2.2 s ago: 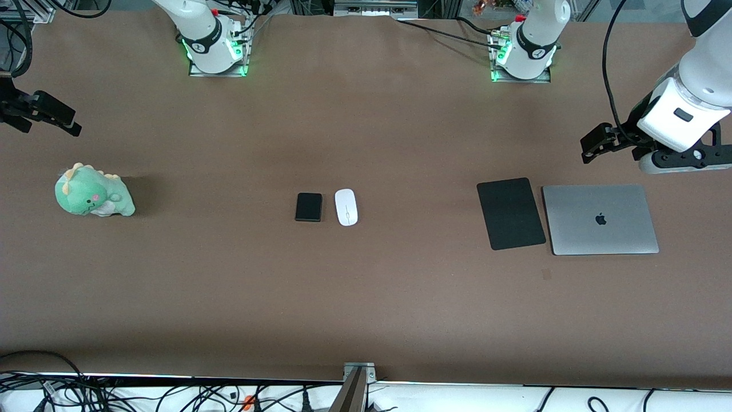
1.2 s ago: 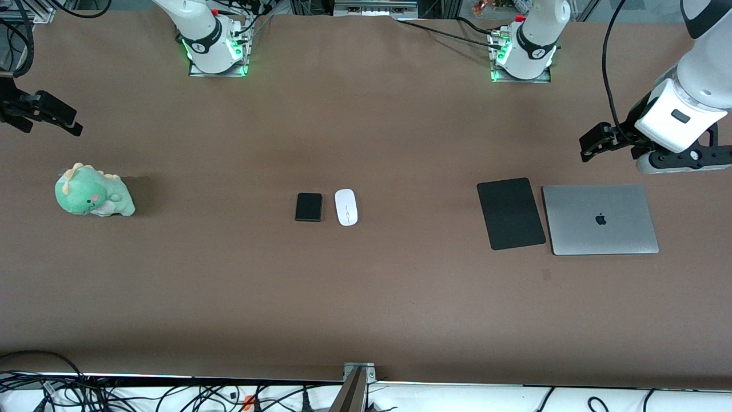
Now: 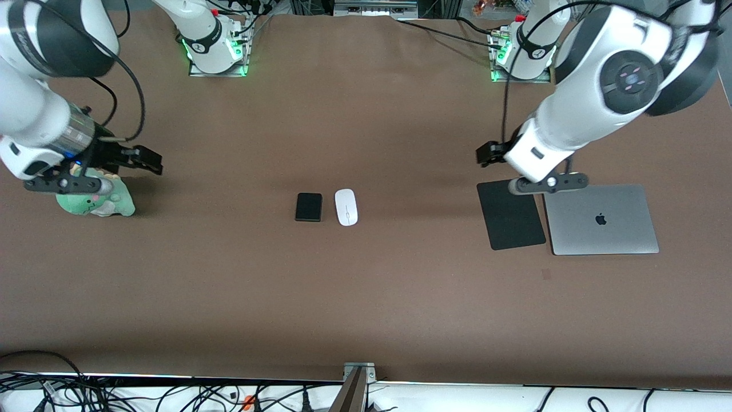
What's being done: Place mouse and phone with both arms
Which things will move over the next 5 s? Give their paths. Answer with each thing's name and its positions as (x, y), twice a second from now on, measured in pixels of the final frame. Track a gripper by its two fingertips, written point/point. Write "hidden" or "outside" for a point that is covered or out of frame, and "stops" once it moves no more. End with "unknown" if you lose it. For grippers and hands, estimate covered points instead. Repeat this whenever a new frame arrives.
white computer mouse: (347, 207) (347, 207) (347, 207) (347, 207) (347, 207) (347, 207) (345, 208) (353, 217) (360, 223) hidden (473, 220)
robot's left gripper: (482, 163)/(522, 160) (433, 190)/(469, 186) (381, 202)/(413, 198) (348, 189)/(379, 190) (333, 196)/(363, 197) (329, 202)/(358, 204) (332, 204)/(355, 206) (336, 208)/(354, 209) (368, 223)/(388, 223) (428, 229)/(448, 230) (479, 213)/(499, 213)
robot's right gripper: (121, 171)/(160, 172) (148, 189)/(186, 191) (151, 192)/(188, 194) (151, 193)/(188, 195) (151, 194)/(188, 196) (151, 194)/(188, 196) (151, 194)/(188, 196) (151, 194)/(188, 196) (155, 195)/(191, 198) (204, 197)/(239, 200) (259, 201)/(292, 203)

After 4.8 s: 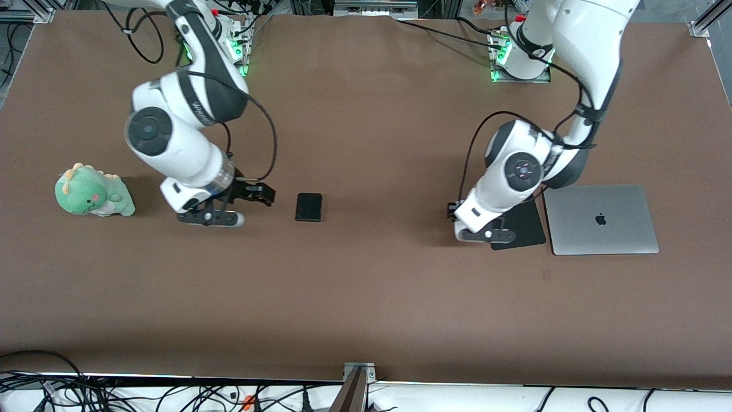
white computer mouse: (464, 222) (484, 218) (503, 214) (510, 212) stops
small black phone: (309, 207) (309, 207) (309, 207) (309, 207) (309, 207) (309, 207) (308, 207) (290, 213) (241, 232) (214, 228) (188, 224)
robot's left gripper: (452, 219)/(472, 220) (495, 210)/(514, 210) (502, 209)/(520, 209) (499, 210)/(520, 210) (498, 212)/(527, 212) (518, 213)/(550, 213) (567, 192)/(605, 194) (602, 161)/(648, 164) (608, 146)/(656, 146) (613, 148)/(661, 146) (613, 150)/(661, 147)
robot's right gripper: (233, 200)/(268, 203) (276, 201)/(309, 202) (286, 210)/(317, 209) (290, 206)/(320, 205) (291, 206)/(320, 205) (293, 206)/(322, 205) (295, 208)/(319, 208) (283, 209)/(308, 209) (226, 232)/(253, 229) (170, 235)/(196, 234) (160, 224)/(184, 224)

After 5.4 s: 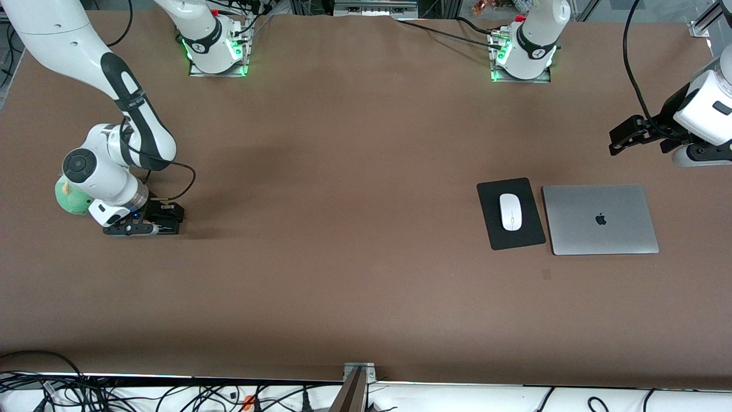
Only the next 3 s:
robot's right gripper: (155, 220)/(179, 219) (147, 220)/(176, 219) (137, 223)/(168, 222) (119, 211)/(152, 209) (81, 169)/(120, 165) (51, 147)/(95, 145) (37, 143)/(84, 142)

